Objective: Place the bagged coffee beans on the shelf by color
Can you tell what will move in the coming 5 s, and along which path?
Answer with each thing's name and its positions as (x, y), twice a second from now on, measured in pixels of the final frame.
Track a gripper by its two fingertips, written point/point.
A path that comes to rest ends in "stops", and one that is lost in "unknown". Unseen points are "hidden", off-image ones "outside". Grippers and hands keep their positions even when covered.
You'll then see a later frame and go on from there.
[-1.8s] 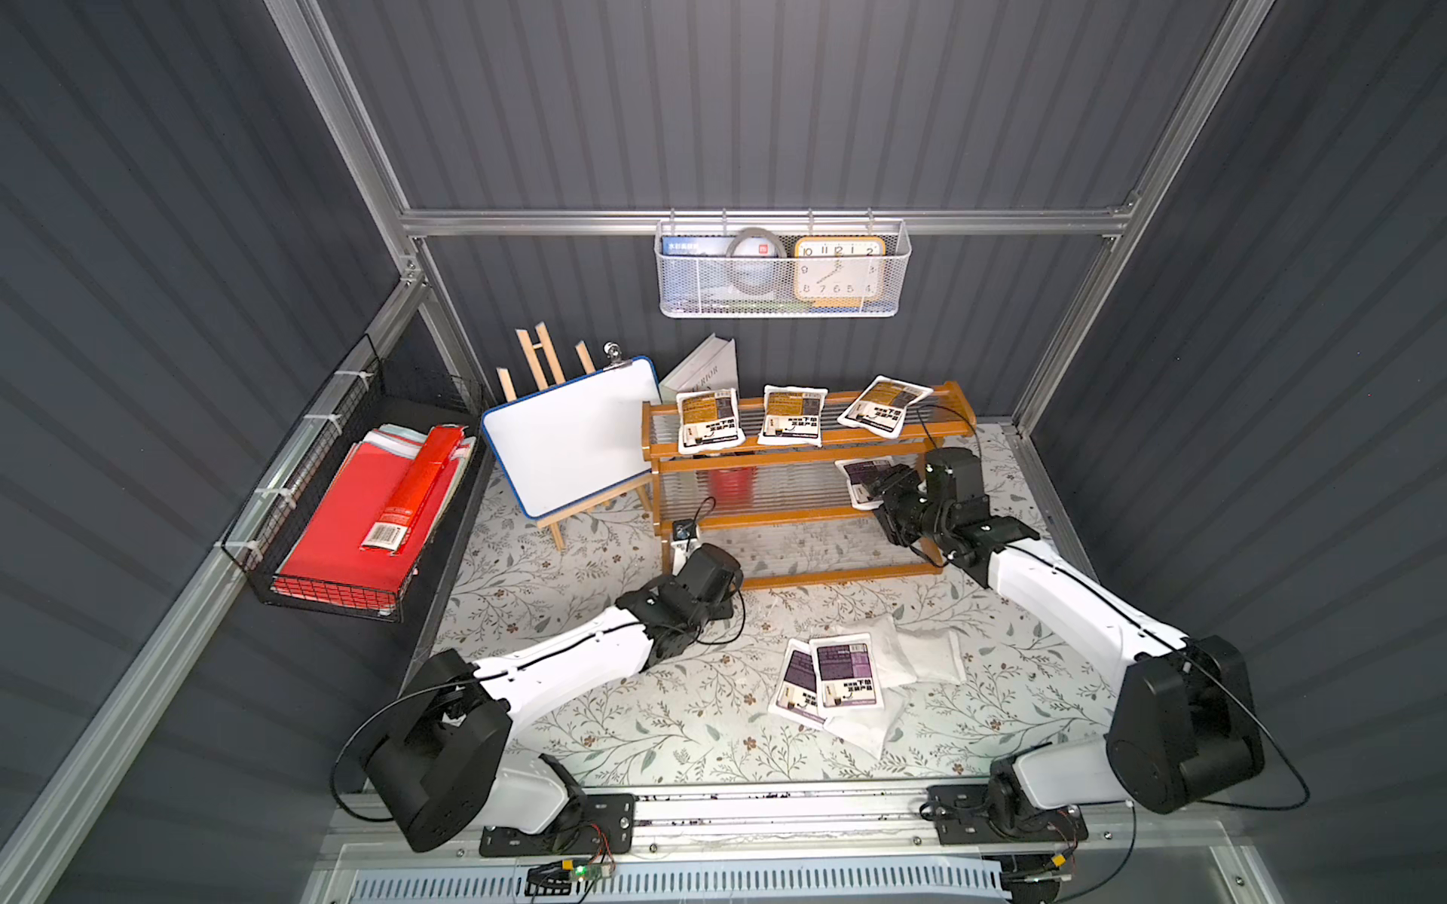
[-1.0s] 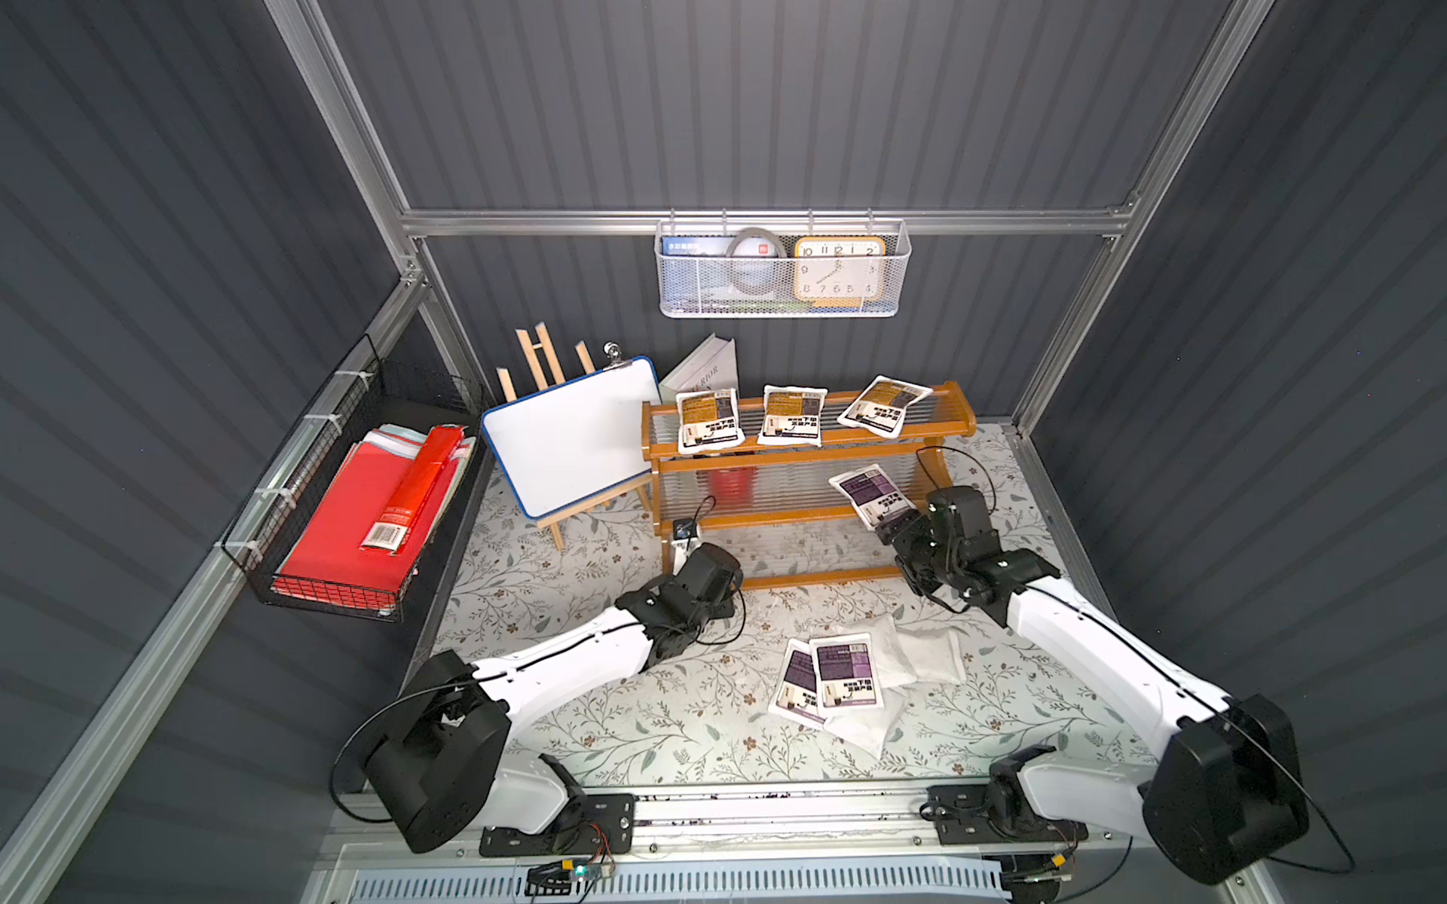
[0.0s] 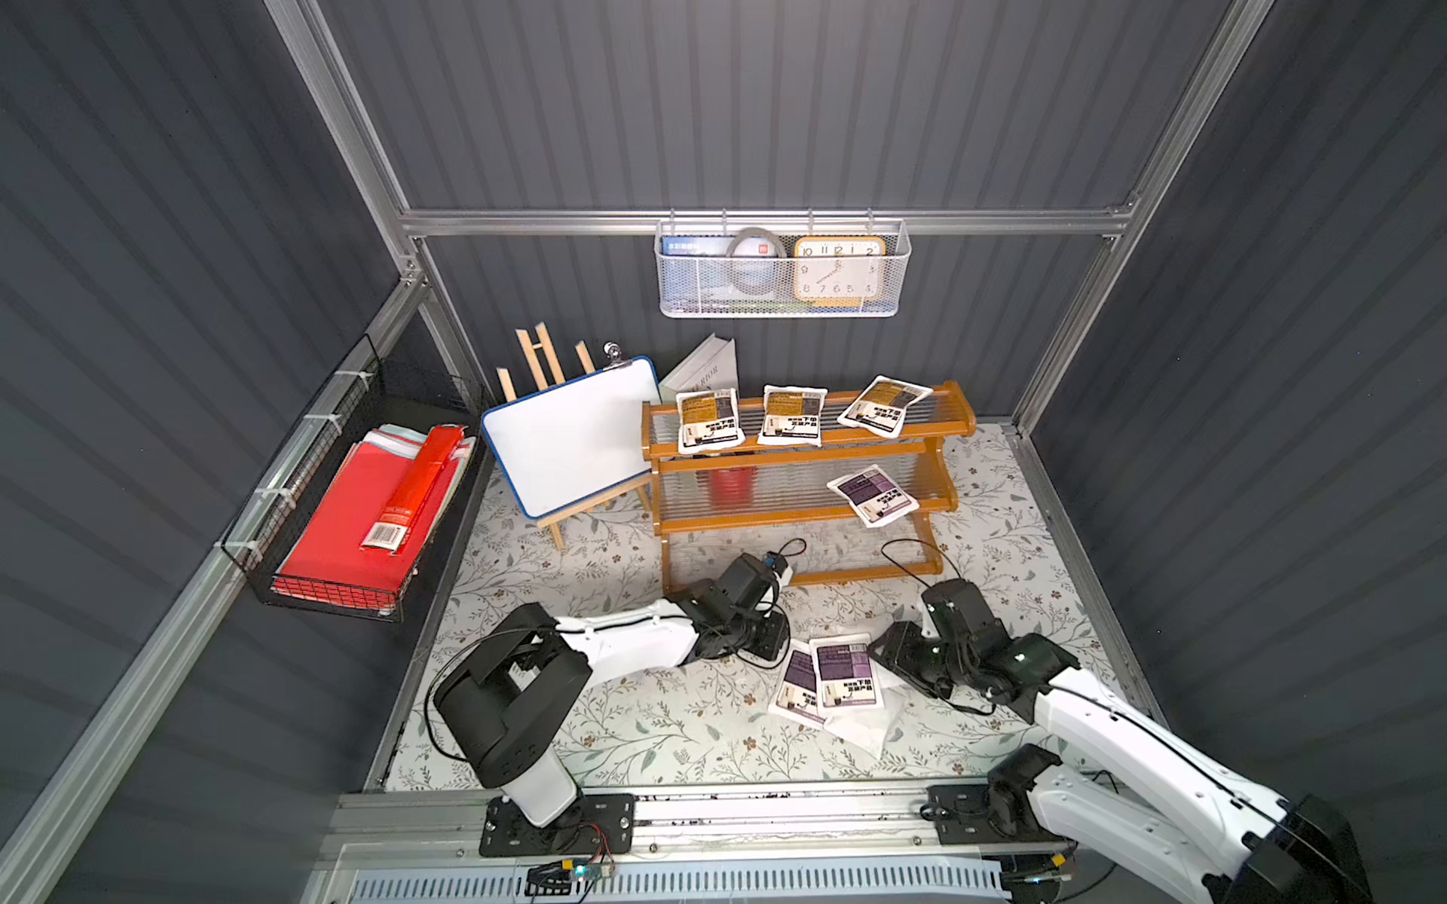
purple-label coffee bag: (846, 671) (846, 671) (842, 664) (835, 644) (826, 585) (810, 529) (799, 495) stops
robot's left gripper: (779, 631)/(788, 635) (805, 641)/(814, 646) (810, 655)/(817, 659) (811, 654)/(818, 659) (714, 563)/(734, 562) (670, 570)/(690, 564) stops
robot's right gripper: (869, 649)/(894, 666) (862, 685)/(886, 702) (859, 683)/(867, 690) (853, 675)/(854, 676) (843, 596)/(845, 596) (816, 535)/(817, 535) (802, 502)/(802, 503) (806, 487)/(827, 504) (850, 510)/(852, 511) (864, 544)/(865, 545) (875, 534)/(876, 535)

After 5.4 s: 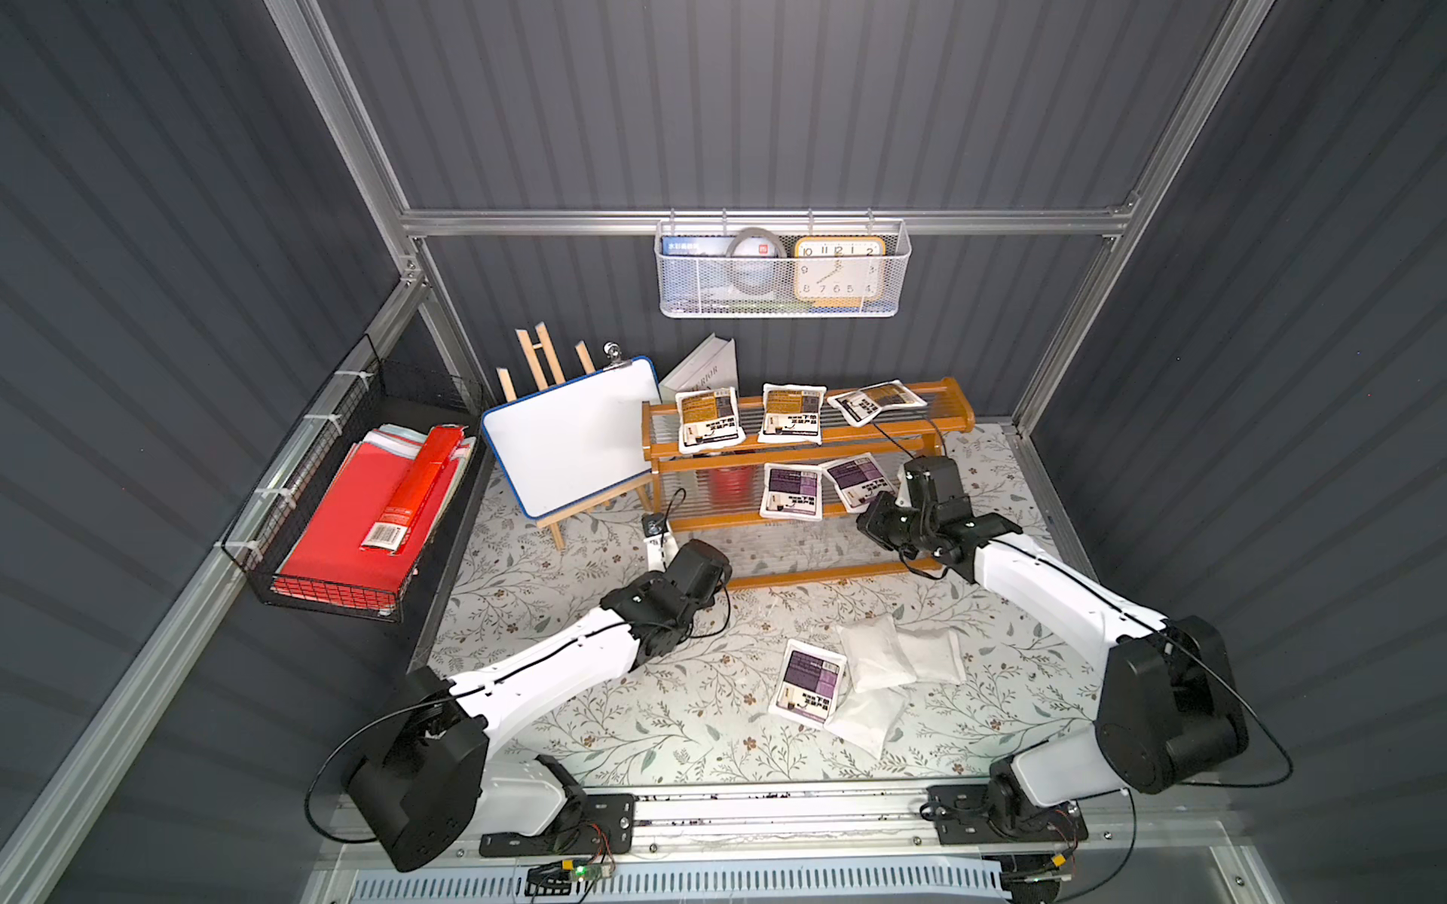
purple-label coffee bag: (807, 683) (807, 683) (803, 680) (797, 676) (785, 652) (762, 598) (739, 544) (722, 518) (709, 513) stops
robot's left gripper: (667, 575)/(689, 569) (670, 578)/(692, 573) (718, 627)/(744, 632) (749, 669)/(777, 677) (767, 678)/(784, 684) (754, 634)/(756, 635) (751, 558)/(753, 558) (716, 533)/(717, 532) stops
robot's right gripper: (859, 519)/(860, 519) (868, 541)/(869, 541) (831, 664)/(832, 664) (832, 700)/(833, 700) (810, 687)/(811, 688) (799, 641)/(819, 644) (774, 582)/(791, 588) (752, 560)/(763, 567) (737, 550)/(744, 556) (739, 546)/(747, 552) (718, 530)/(721, 532)

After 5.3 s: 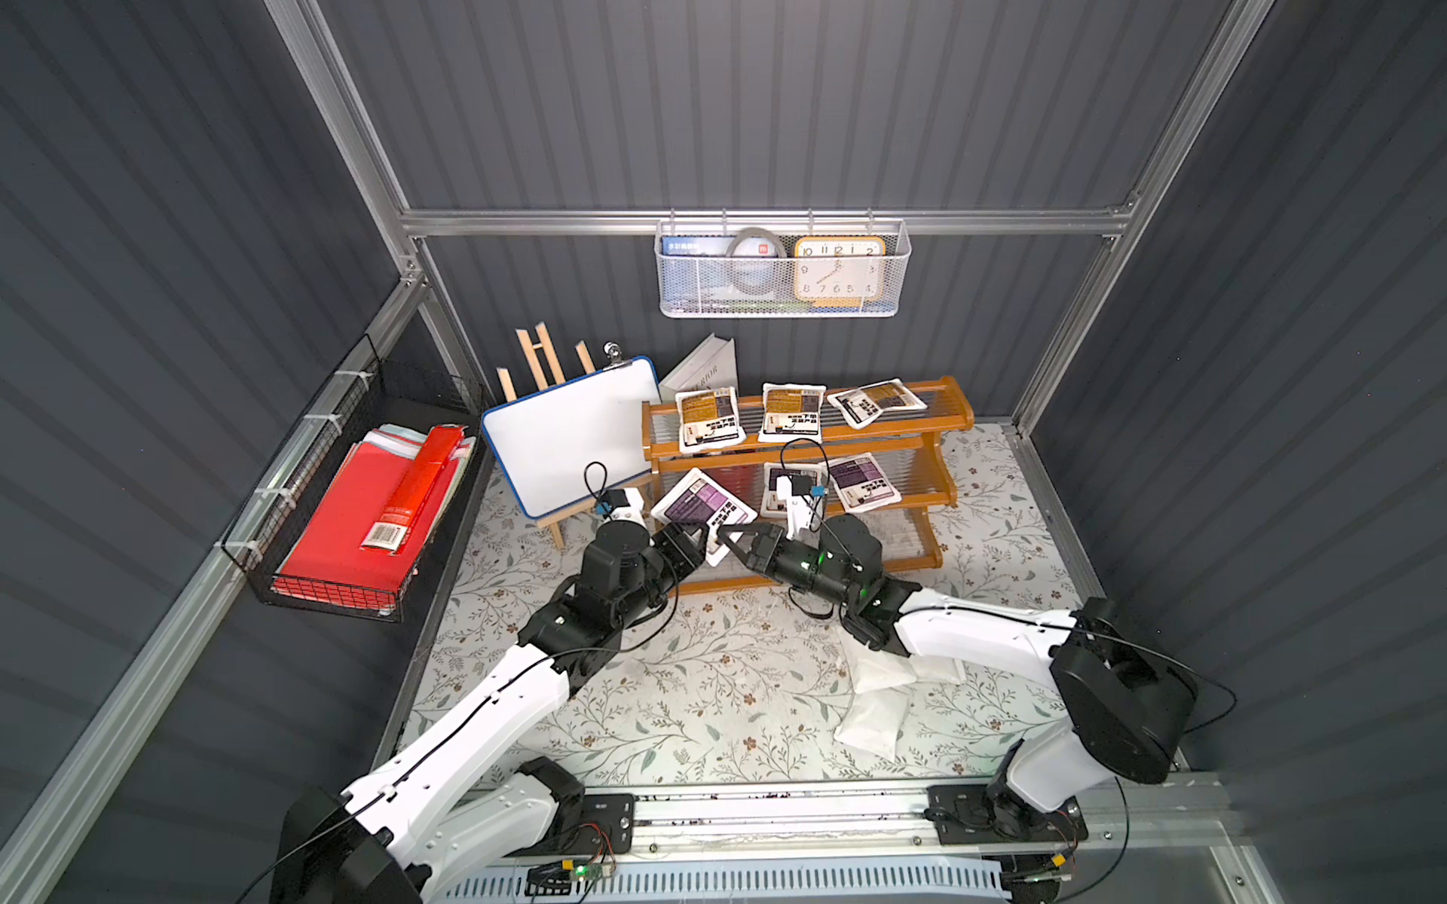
purple-label coffee bag: (703, 515) (706, 493) (709, 485) (707, 497) stops
robot's left gripper: (691, 537)/(705, 525) (637, 540)/(655, 522) (628, 545)/(647, 526) (627, 546)/(648, 528) (630, 548)/(651, 530) (631, 549)/(653, 531) (635, 551)/(657, 533) (667, 579)/(691, 569) (771, 610)/(790, 615) (846, 617)/(852, 620) (848, 640)/(850, 641)
robot's right gripper: (718, 531)/(720, 532) (711, 504)/(712, 505) (714, 494)/(716, 496) (709, 498)/(716, 512) (688, 498)/(701, 520) (695, 518)/(714, 541) (722, 542)/(748, 563) (811, 585)/(842, 606) (899, 643)/(927, 674) (893, 659)/(919, 691) (884, 653)/(897, 671)

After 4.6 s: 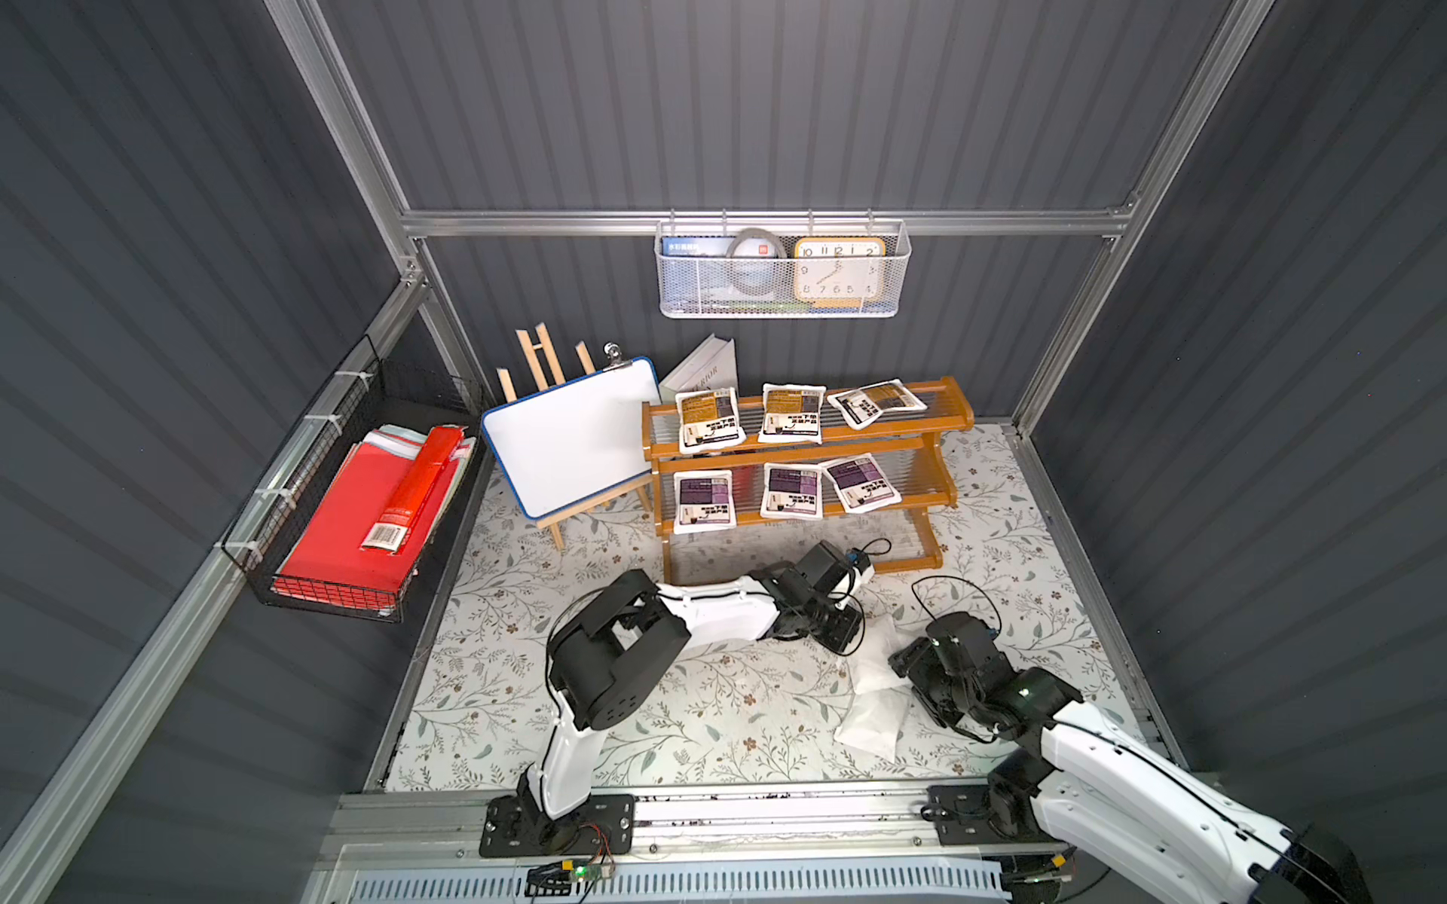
grey-label coffee bag: (875, 655) (871, 649) (861, 599) hidden hidden (783, 590) (784, 572) (781, 576) (784, 582) (768, 574) (752, 569)
robot's left gripper: (852, 626)/(856, 628) (847, 642)/(849, 643) (752, 585)/(771, 586) (689, 564)/(717, 556) (676, 589)/(704, 580) (719, 573)/(747, 556) (723, 592)/(749, 570) (724, 588)/(749, 566) (721, 586)/(746, 563) (723, 589)/(746, 567) (732, 577)/(743, 566)
robot's right gripper: (892, 657)/(917, 689) (884, 655)/(890, 663) (876, 598)/(878, 599) (804, 644)/(805, 644) (796, 632)/(797, 631) (805, 603)/(806, 602) (787, 583)/(788, 582) (780, 598)/(780, 597) (790, 603)/(790, 602) (773, 592)/(774, 591) (745, 589)/(746, 589)

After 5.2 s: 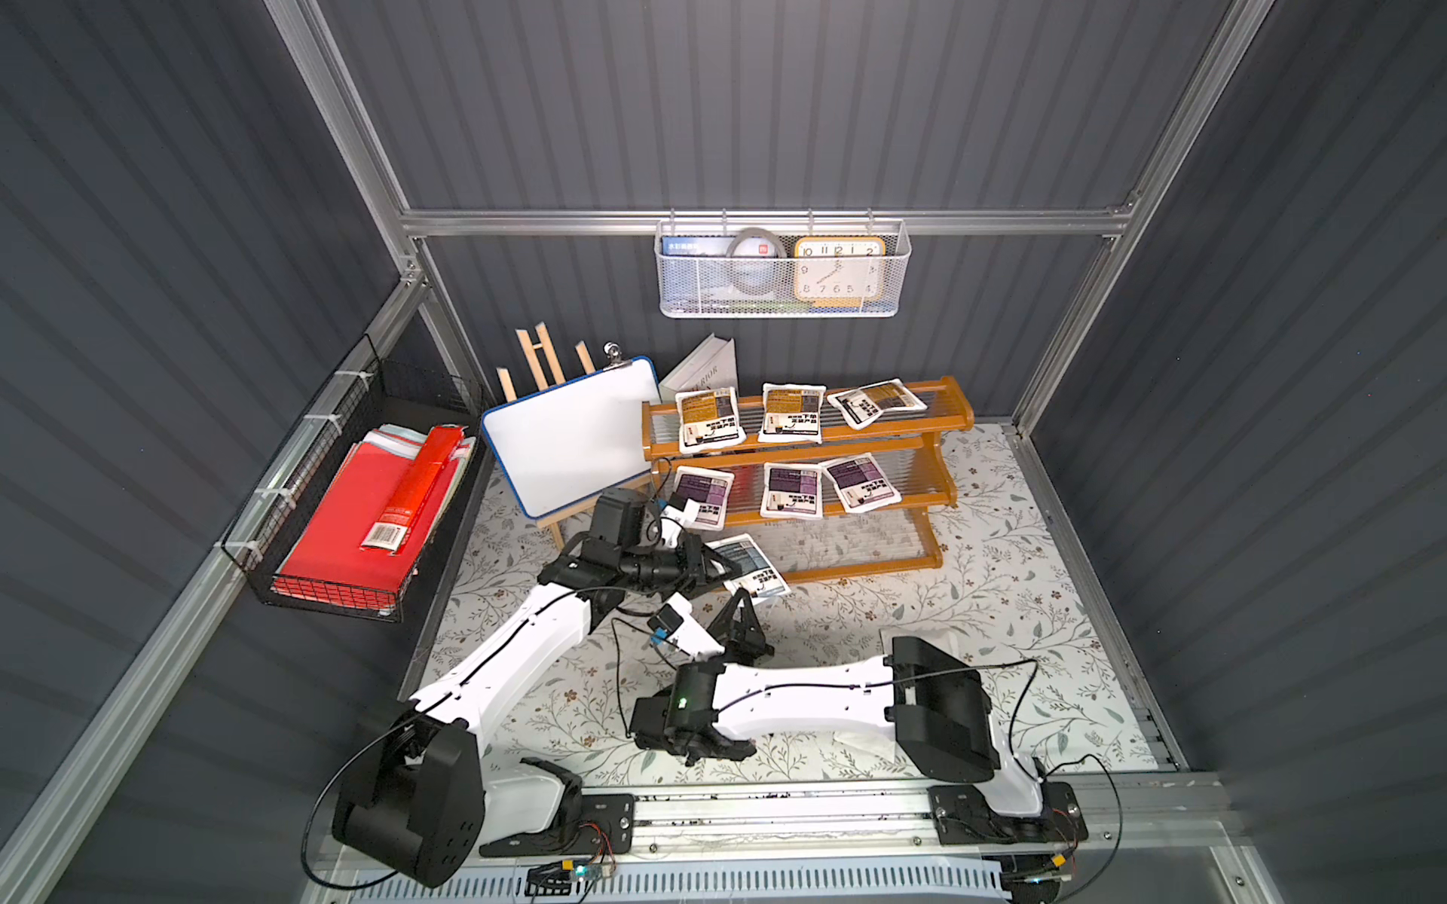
grey-label coffee bag: (746, 567) (744, 583) (741, 591) (737, 599) (739, 595) (741, 591) (733, 586) (723, 580) (715, 575) stops
robot's left gripper: (736, 572)/(740, 569) (734, 581)/(735, 580) (729, 585)/(730, 584) (730, 599)/(731, 599) (735, 596)/(735, 596) (732, 593)/(735, 592) (662, 566)/(687, 555) (616, 571)/(642, 552) stops
robot's right gripper: (742, 591)/(742, 590) (763, 613)/(778, 603) (810, 598)/(844, 591) (788, 608)/(808, 608) (765, 619)/(782, 618) (763, 613)/(765, 613) (777, 614)/(780, 614) (737, 601)/(740, 601) (730, 597)/(732, 598) (729, 591)/(730, 593) (725, 578)/(726, 580)

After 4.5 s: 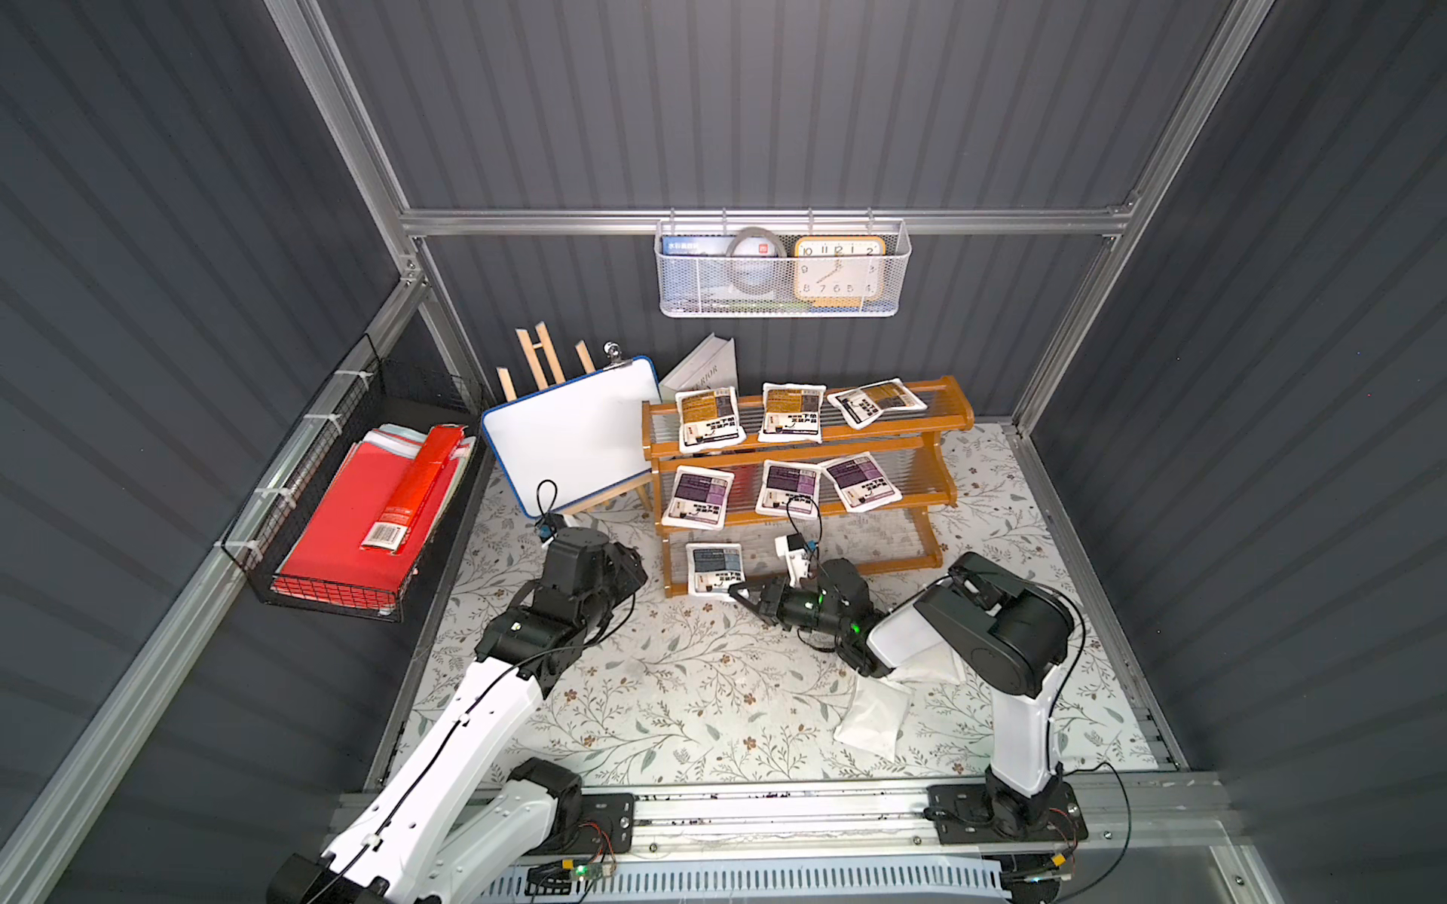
white coffee bag: (873, 714) (873, 714) (873, 714) (873, 714) (873, 714) (873, 714) (873, 714) (869, 713) (861, 700) (844, 655) (822, 607)
robot's left gripper: (611, 575)/(637, 554) (611, 574)/(636, 554) (613, 576)/(639, 555) (614, 580)/(641, 560) (667, 600)/(697, 594) (775, 621)/(804, 634) (802, 647)/(829, 666) (814, 654)/(840, 675) (826, 663)/(850, 683) (776, 572)/(812, 584) (773, 602)/(794, 607)
robot's right gripper: (729, 591)/(730, 593) (725, 578)/(726, 580) (723, 560)/(735, 584) (745, 591)/(765, 616) (822, 597)/(844, 613) (916, 644)/(940, 672) (925, 678)/(953, 708) (895, 699)/(920, 727) (874, 696)/(875, 697) (864, 624)/(866, 625) (839, 594)/(840, 594)

